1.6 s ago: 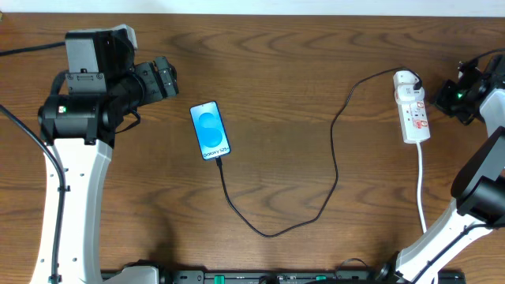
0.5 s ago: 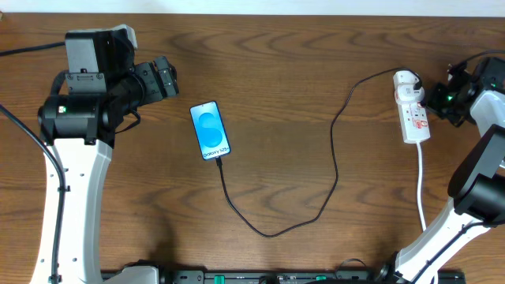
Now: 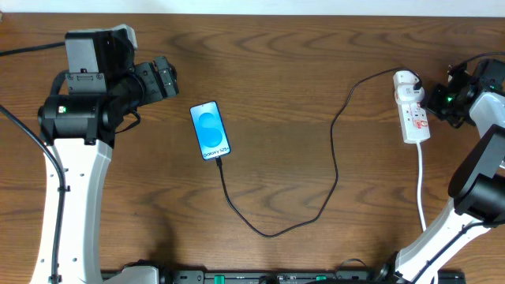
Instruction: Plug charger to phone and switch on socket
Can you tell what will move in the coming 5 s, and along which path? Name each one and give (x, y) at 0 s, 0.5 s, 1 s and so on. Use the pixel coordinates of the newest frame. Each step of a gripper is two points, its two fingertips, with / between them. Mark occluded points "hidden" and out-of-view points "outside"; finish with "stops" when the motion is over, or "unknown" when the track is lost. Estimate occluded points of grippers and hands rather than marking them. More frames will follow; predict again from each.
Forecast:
robot's right gripper: (421, 99)/(421, 99) (419, 99)/(419, 99) (418, 99)/(418, 99) (417, 99)/(417, 99) (416, 99)/(416, 99) (416, 99)/(416, 99) (414, 101)/(414, 101) (419, 100)/(420, 101) (449, 67)/(460, 72) (371, 84)/(405, 79) (374, 88)/(410, 82)

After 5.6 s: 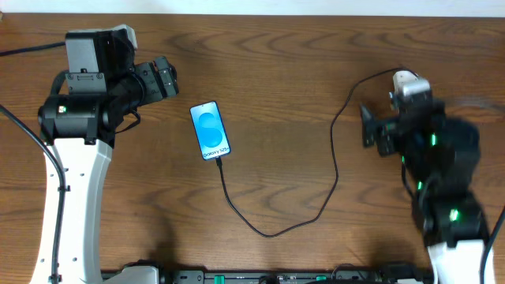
robot's left gripper: (138, 76)/(177, 68) (137, 76)/(177, 68) (137, 76)/(177, 68) (137, 76)/(177, 68) (137, 77)/(177, 69) (117, 82)/(161, 74) (115, 132)/(159, 131) (123, 161)/(164, 160) stops
robot's right gripper: (354, 110)/(399, 91) (349, 158)/(394, 145) (345, 170)/(386, 157) stops

